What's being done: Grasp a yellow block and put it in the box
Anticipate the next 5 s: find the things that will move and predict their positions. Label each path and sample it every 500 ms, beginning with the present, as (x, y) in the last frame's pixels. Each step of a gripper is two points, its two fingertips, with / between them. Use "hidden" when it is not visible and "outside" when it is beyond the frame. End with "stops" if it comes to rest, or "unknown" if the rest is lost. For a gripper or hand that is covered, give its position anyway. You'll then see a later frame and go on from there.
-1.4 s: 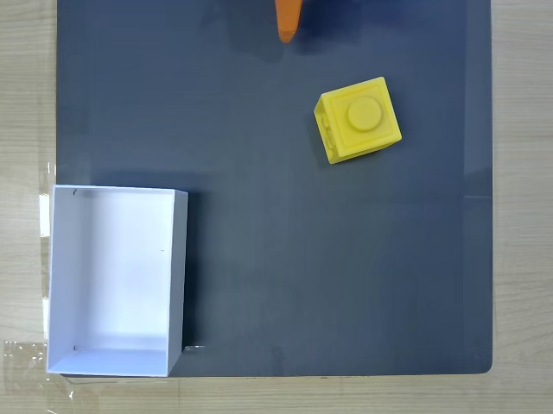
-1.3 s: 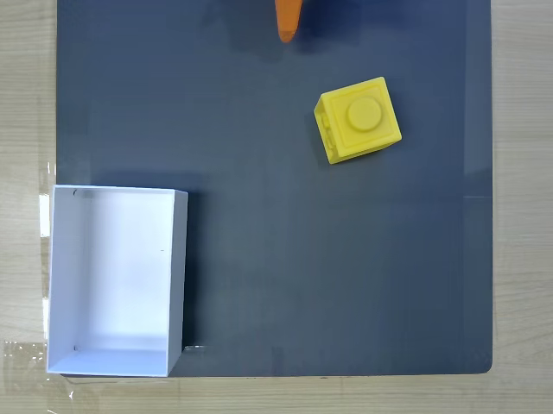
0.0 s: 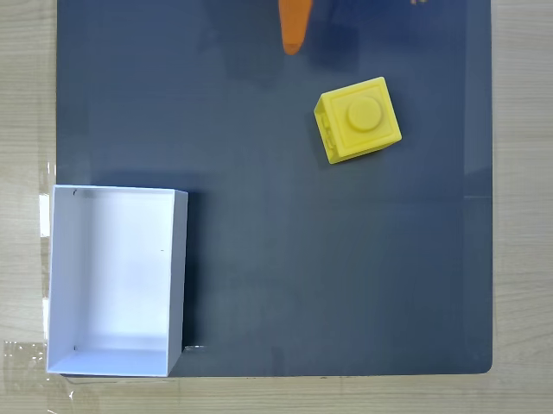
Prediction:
yellow block: (358, 120) (358, 120) (358, 120) (358, 120) (358, 119) (369, 140) (269, 310) (76, 325) (80, 307) (107, 320) (118, 326)
gripper: (294, 53)/(294, 53) (362, 60)/(365, 65) (361, 78)/(405, 171) (344, 84)/(376, 168) (339, 90)/(358, 142) (351, 121)/(370, 165) (258, 263)/(266, 324) (80, 287)/(55, 342) (86, 280)/(64, 330) (96, 281)/(73, 361) (124, 305)/(106, 384)

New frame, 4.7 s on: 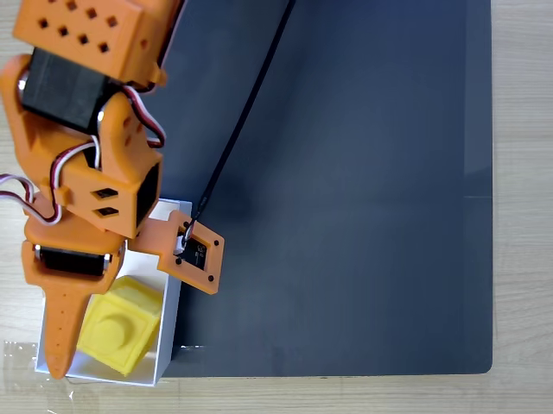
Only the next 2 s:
gripper: (97, 281)/(73, 363) (183, 276)/(181, 286) (311, 50)/(311, 50) (270, 46)/(270, 47) (280, 42)/(280, 42)

